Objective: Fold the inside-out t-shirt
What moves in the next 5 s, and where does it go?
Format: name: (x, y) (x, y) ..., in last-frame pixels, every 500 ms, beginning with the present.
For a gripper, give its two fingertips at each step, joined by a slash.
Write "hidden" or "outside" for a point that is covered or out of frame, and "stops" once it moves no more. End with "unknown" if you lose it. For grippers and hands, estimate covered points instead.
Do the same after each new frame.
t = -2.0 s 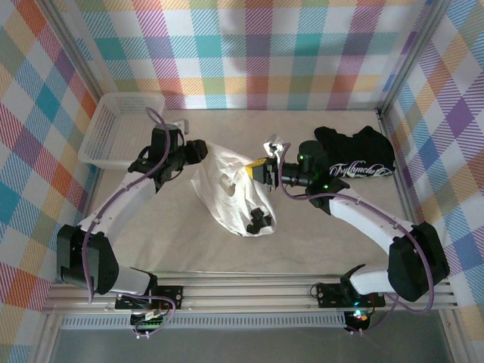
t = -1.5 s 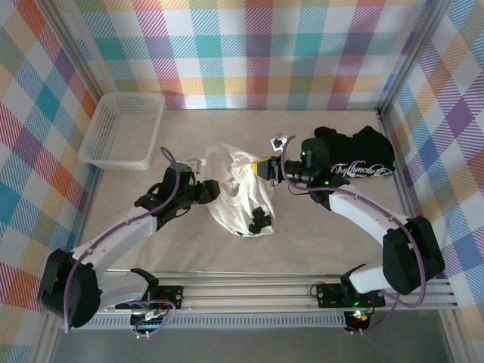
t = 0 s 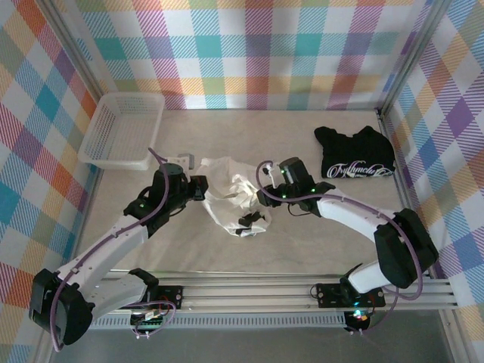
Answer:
white t-shirt with black print: (236, 196) (237, 196) (237, 196) (240, 192) (250, 184) (256, 190) (248, 205) (247, 202) (247, 198) (257, 191) (253, 197)
robot's left gripper: (205, 179)/(205, 179) (205, 181)/(205, 181) (202, 184)/(203, 184) (202, 182)/(202, 182) (238, 164)/(238, 164) (231, 145)/(231, 145) (209, 144)/(209, 144) (210, 145)/(210, 145) (203, 142)/(203, 142) (190, 149)/(190, 149) (194, 151)/(194, 151)
robot's right gripper: (258, 195)/(265, 191) (238, 204)/(245, 192) (229, 189)/(233, 183) (235, 164)/(235, 164) (293, 113)/(293, 113) (257, 105)/(264, 101) (253, 207)/(265, 198) (241, 243)/(253, 231) (257, 221)/(258, 221) (298, 177)/(299, 177) (263, 229)/(271, 220)

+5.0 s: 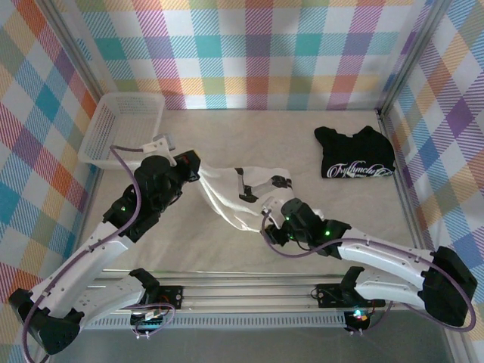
white t-shirt with black print: (253, 197) (251, 196) (245, 202) (250, 205) (254, 205) (259, 204) (253, 201) (250, 200) (247, 199) (250, 201) (252, 201)
robot's left gripper: (194, 151)/(194, 151) (195, 152)/(195, 152) (187, 156)/(188, 156) (178, 189)/(195, 183) (213, 202)/(229, 204) (229, 193)/(229, 193) (227, 181)/(227, 181) (225, 183)/(225, 183) (209, 178)/(210, 178) (199, 186)/(211, 186) (225, 195)/(235, 199)
robot's right gripper: (262, 228)/(270, 220) (231, 207)/(235, 202) (241, 199)/(242, 199) (244, 188)/(244, 187) (243, 180)/(244, 180) (248, 183)/(248, 183) (254, 190)/(264, 184) (233, 199)/(245, 193) (249, 195)/(249, 195) stops

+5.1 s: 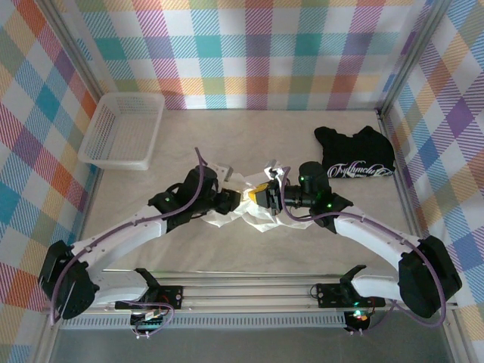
robot's left gripper: (228, 192)/(238, 196) (242, 183)/(247, 184) (240, 169)/(240, 169) (239, 173)/(239, 173) (239, 171)/(239, 171) (237, 173)/(237, 173) (236, 173)/(236, 173) (236, 173)/(236, 173) (235, 172)/(235, 172) (231, 171)/(232, 171) (228, 175)/(237, 177)
robot's right gripper: (250, 193)/(251, 193) (253, 191)/(253, 190) (260, 187)/(261, 186) (265, 169)/(266, 169) (271, 168)/(276, 165) (266, 187)/(273, 178) (247, 189)/(252, 185) (243, 180)/(247, 176) (245, 178)/(245, 177) (245, 175)/(246, 175) (242, 169)/(242, 169)

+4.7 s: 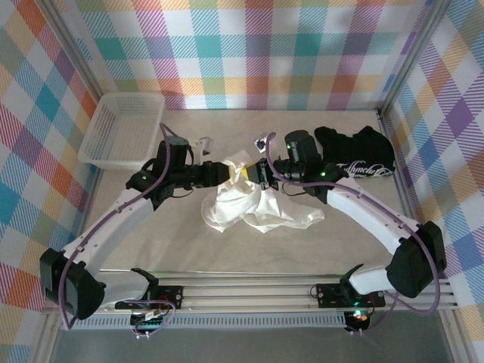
robot's left gripper: (226, 174)/(231, 173) (230, 176)/(239, 178) (239, 171)/(240, 171) (237, 174)/(238, 174) (231, 171)/(231, 171) (226, 171)/(227, 171) (216, 179)/(229, 180) (224, 169)/(241, 175) (231, 167)/(236, 169) stops
robot's right gripper: (244, 171)/(244, 171) (243, 169)/(243, 169) (246, 168)/(248, 167) (252, 178)/(258, 174) (258, 175)/(258, 175) (249, 171)/(250, 171) (247, 165)/(247, 165) (246, 165)/(246, 165) (247, 166)/(248, 166) (255, 166)/(262, 163) (244, 197)/(252, 188)

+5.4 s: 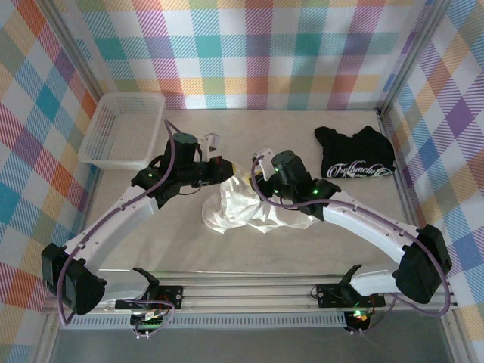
robot's left gripper: (234, 169)/(234, 169) (232, 170)/(232, 170) (232, 169)/(232, 169) (228, 170)/(229, 169) (222, 169)/(222, 169) (227, 172)/(227, 172) (219, 169)/(219, 169) (220, 171)/(220, 171) (233, 195)/(233, 195) (254, 227)/(262, 233) (193, 193)/(208, 186)
robot's right gripper: (251, 178)/(254, 176) (246, 186)/(255, 178) (249, 181)/(253, 178) (263, 162)/(263, 162) (266, 164)/(266, 164) (278, 165)/(278, 164) (292, 165)/(297, 162) (273, 174)/(274, 174) (276, 199)/(276, 199) (302, 220)/(309, 220) (268, 193)/(282, 190)

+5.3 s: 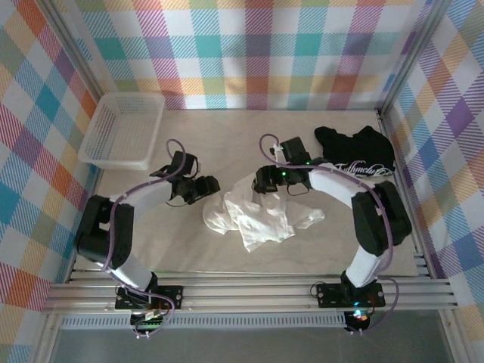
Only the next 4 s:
white t-shirt with black print: (258, 212) (259, 211) (240, 185) (239, 193) (238, 190) (266, 148) (260, 159) (254, 170) (247, 181)
robot's left gripper: (203, 196)/(217, 190) (220, 184)/(220, 184) (216, 128)/(216, 128) (215, 145)/(216, 145) (202, 145)/(202, 145) (184, 149)/(185, 149) (195, 182)/(195, 182) (191, 183)/(191, 183) (184, 170)/(185, 170)
robot's right gripper: (259, 178)/(275, 177) (256, 159)/(256, 159) (271, 125)/(283, 122) (256, 164)/(271, 164) (261, 145)/(261, 145) (292, 153)/(296, 152) (257, 192)/(269, 185) (239, 173)/(247, 168) (263, 154)/(263, 154)

